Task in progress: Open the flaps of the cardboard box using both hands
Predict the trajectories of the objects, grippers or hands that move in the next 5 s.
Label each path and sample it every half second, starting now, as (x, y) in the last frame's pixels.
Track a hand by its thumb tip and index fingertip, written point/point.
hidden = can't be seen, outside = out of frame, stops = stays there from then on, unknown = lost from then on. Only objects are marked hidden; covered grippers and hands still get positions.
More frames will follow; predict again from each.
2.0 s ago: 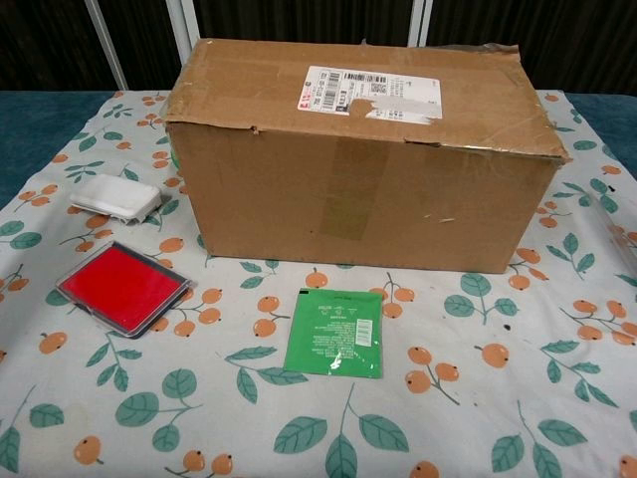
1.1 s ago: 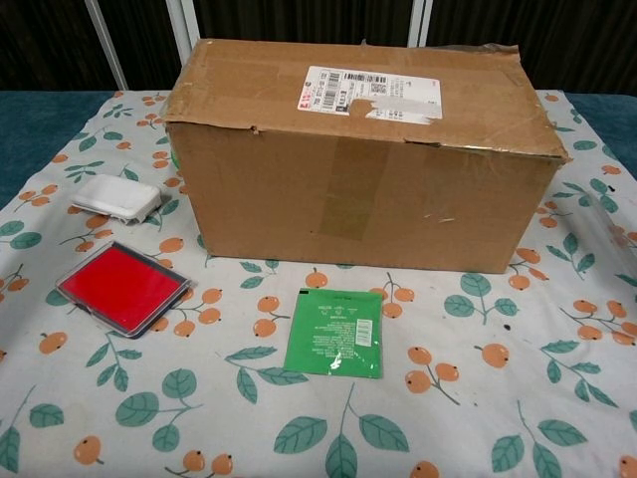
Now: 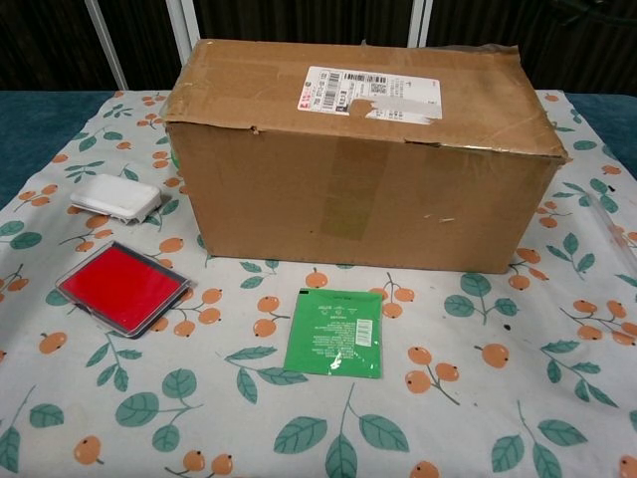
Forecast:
brown cardboard box: (363, 155) (363, 155) (363, 153) (363, 145) (364, 139) (365, 136) (365, 136) (359, 175) (361, 179) (363, 173) (363, 173)

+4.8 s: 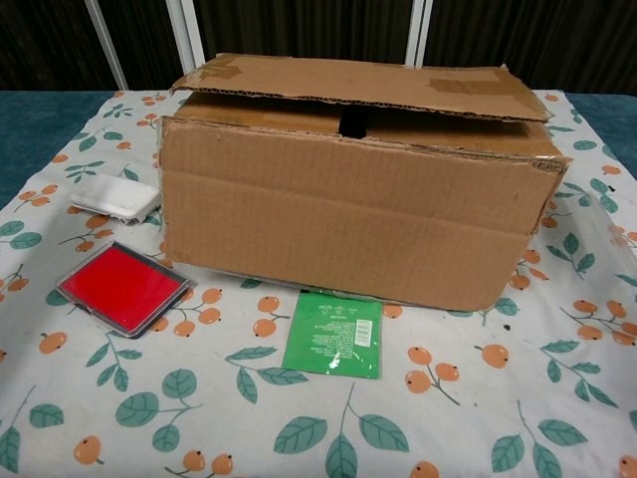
brown cardboard box: (363, 173) (363, 173) (363, 173) (363, 173) (364, 159) (364, 157) (364, 165) stops
left robot hand: outside outside outside (195, 76)/(227, 98) (221, 18)/(255, 37) outside outside outside outside outside outside

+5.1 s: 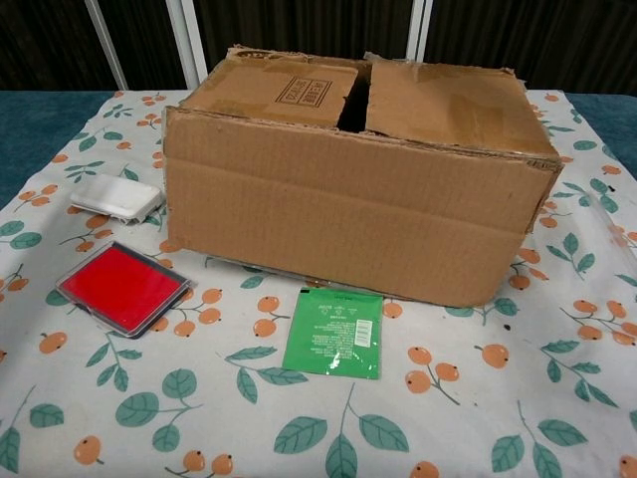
brown cardboard box: (364, 169) (364, 169) (364, 169) (364, 169) (366, 168) (366, 166) (367, 164) (390, 157) (397, 155) stops
right robot hand: outside (348, 32)/(329, 72) (342, 59)/(342, 104) (361, 95)/(354, 126) (374, 84)/(361, 112) (387, 42)/(378, 71) (406, 10)/(408, 25) outside outside outside outside

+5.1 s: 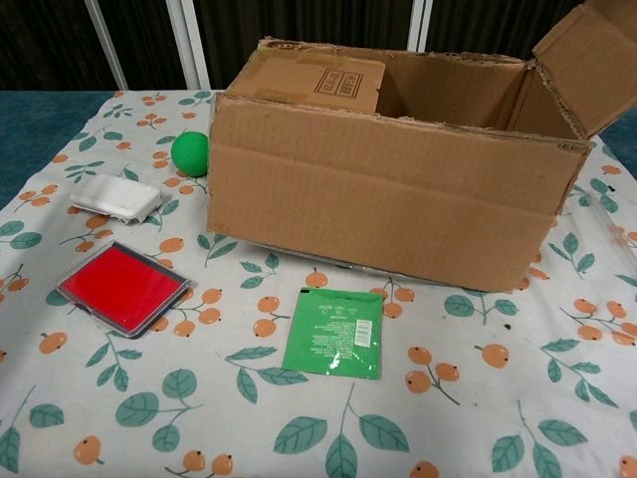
brown cardboard box: (401, 155) (399, 160) (399, 160) (399, 160) (399, 160) (399, 160) (397, 161) (388, 162) (387, 161) (385, 159) (379, 156)
left robot hand: outside outside outside (78, 72)/(99, 62) (212, 29)/(231, 43) (356, 55)/(376, 80) (397, 94)/(398, 116) (399, 70)/(369, 94) (379, 33)/(366, 50) (343, 2)/(370, 12) outside

